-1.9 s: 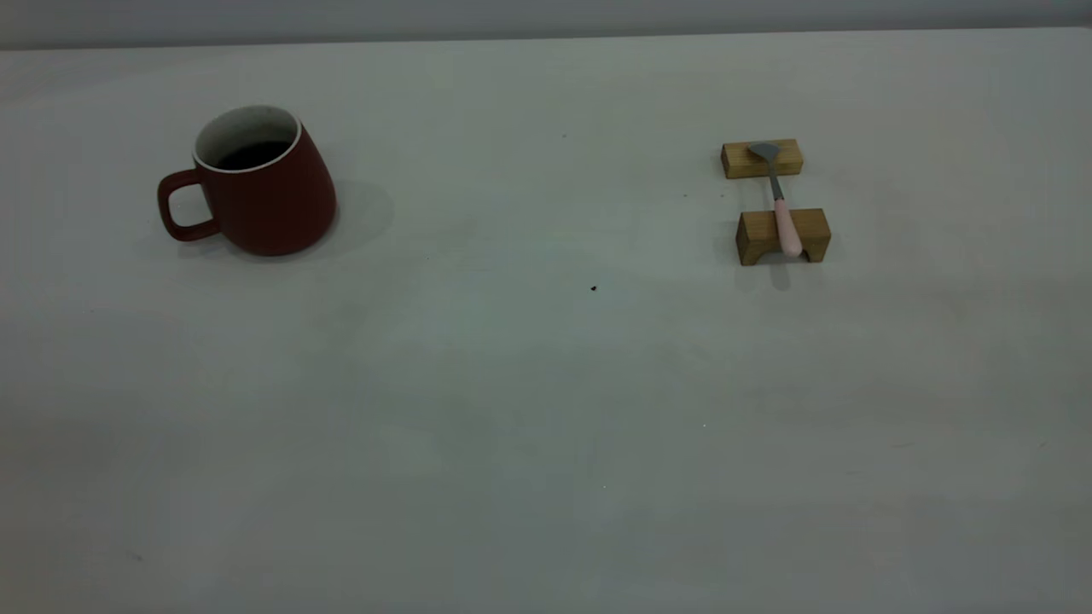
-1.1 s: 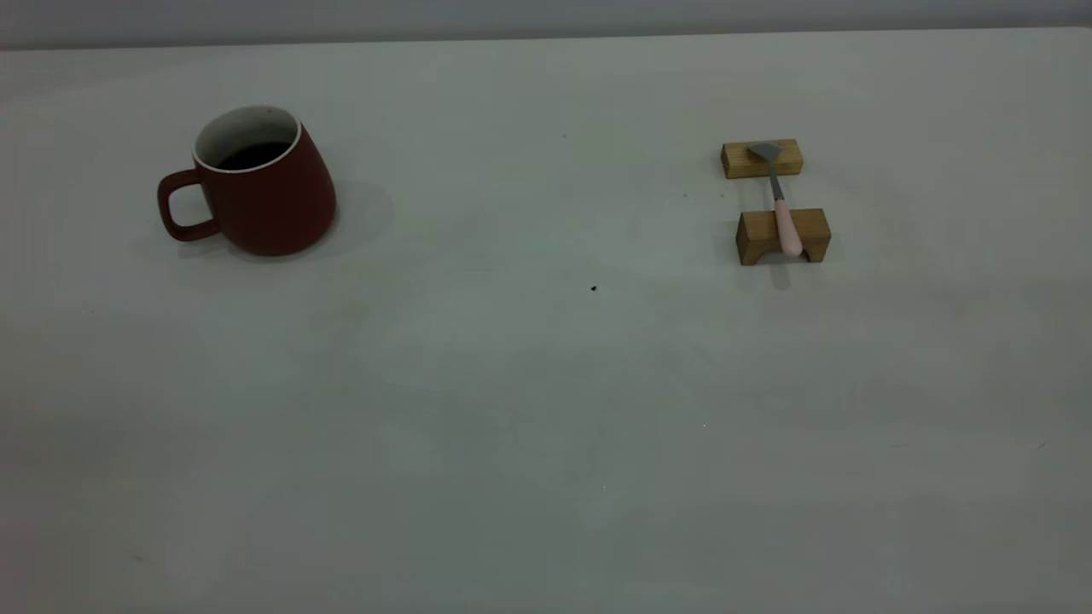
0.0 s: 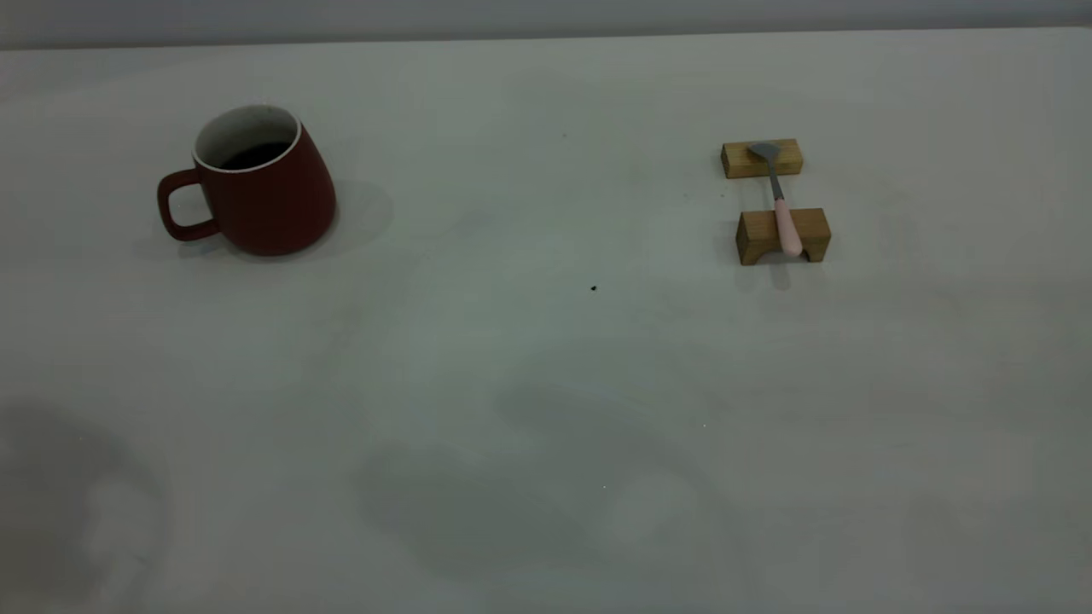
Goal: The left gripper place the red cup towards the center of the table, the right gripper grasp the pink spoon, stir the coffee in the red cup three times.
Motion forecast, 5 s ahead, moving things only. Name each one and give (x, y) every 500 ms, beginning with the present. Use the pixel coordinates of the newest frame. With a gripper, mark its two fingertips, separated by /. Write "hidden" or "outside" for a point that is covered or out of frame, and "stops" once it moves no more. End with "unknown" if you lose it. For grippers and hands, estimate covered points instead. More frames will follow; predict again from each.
red cup: (254, 181) (254, 181) (254, 181) (260, 176) (288, 168) (353, 165) (431, 166) (474, 169) stops
robot's left gripper: outside outside (81, 130)/(123, 181) (170, 156)/(199, 206) (218, 159)/(239, 205) (280, 158)/(296, 208) (358, 169)/(370, 222) (429, 189)/(438, 244) (415, 161)/(431, 216) outside outside

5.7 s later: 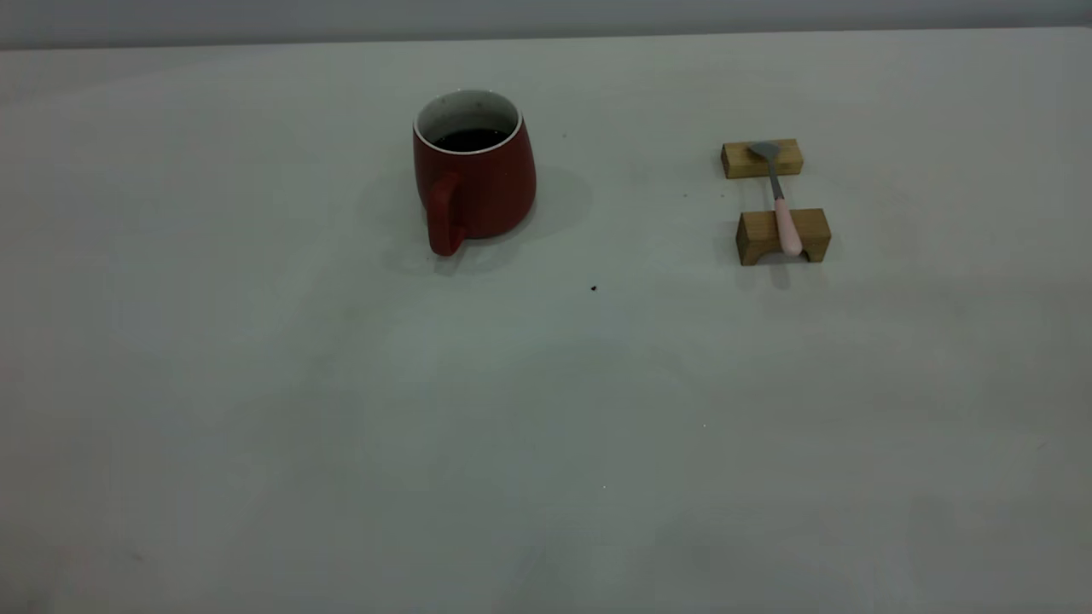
robot's right gripper: outside outside outside outside outside outside outside (1033, 92)/outside (802, 185)/(889, 164) (749, 248)/(826, 233) (740, 266)/(813, 252)

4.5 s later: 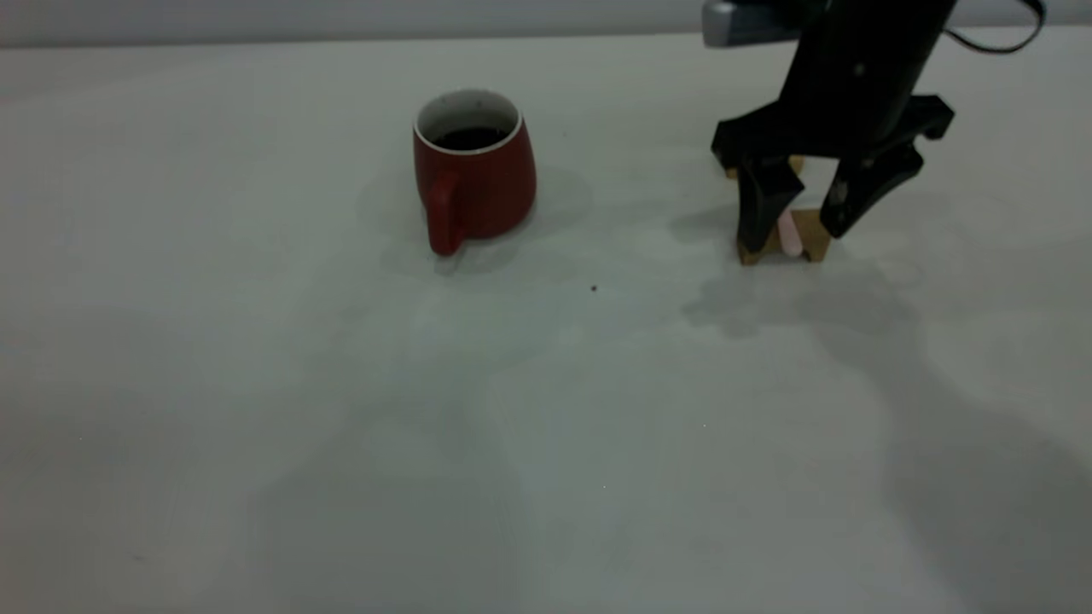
pink-handled spoon: (778, 200) (778, 200) (778, 200) (715, 140) (651, 80) (585, 36) (509, 52) (433, 68) (452, 98) stops
robot's right gripper: (748, 249)/(825, 234) (741, 267)/(814, 252) (754, 272)/(823, 256) (787, 268)/(817, 260) (818, 190)/(837, 186) (532, 7)/(548, 27) outside outside (381, 37)/(378, 53) (404, 46)/(401, 60) (431, 51)/(429, 66)

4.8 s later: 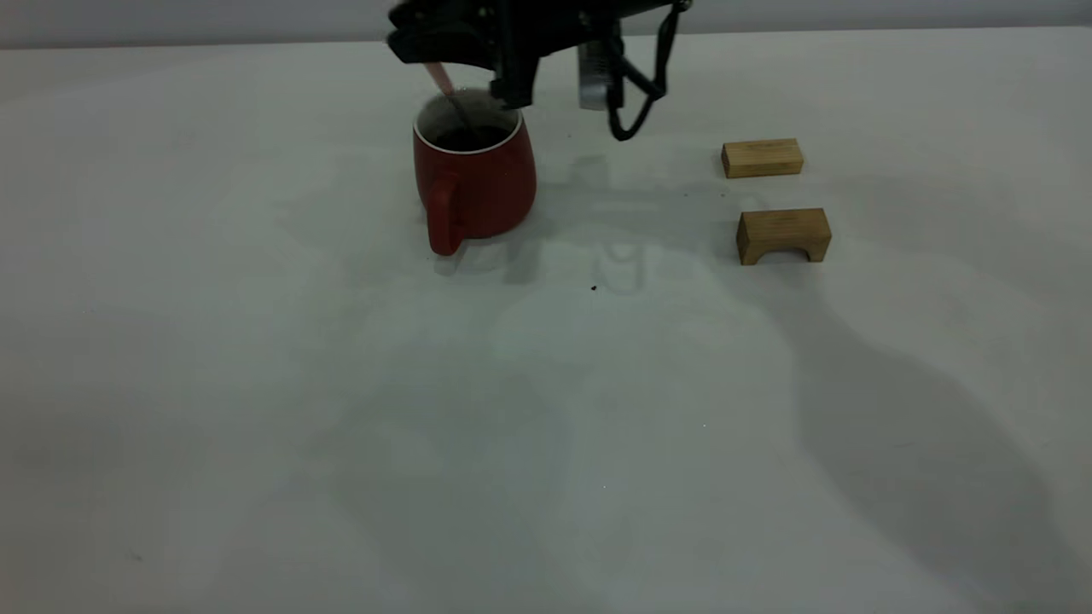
pink-handled spoon: (456, 104) (457, 108) (460, 112) (464, 116) (464, 121) (444, 133) (435, 138) stops
robot's right gripper: (409, 38)/(408, 55) (374, 46)/(372, 63) (425, 62)/(423, 76) (412, 54)/(412, 71) (414, 65)/(415, 83) (403, 55)/(411, 111) outside outside outside outside outside

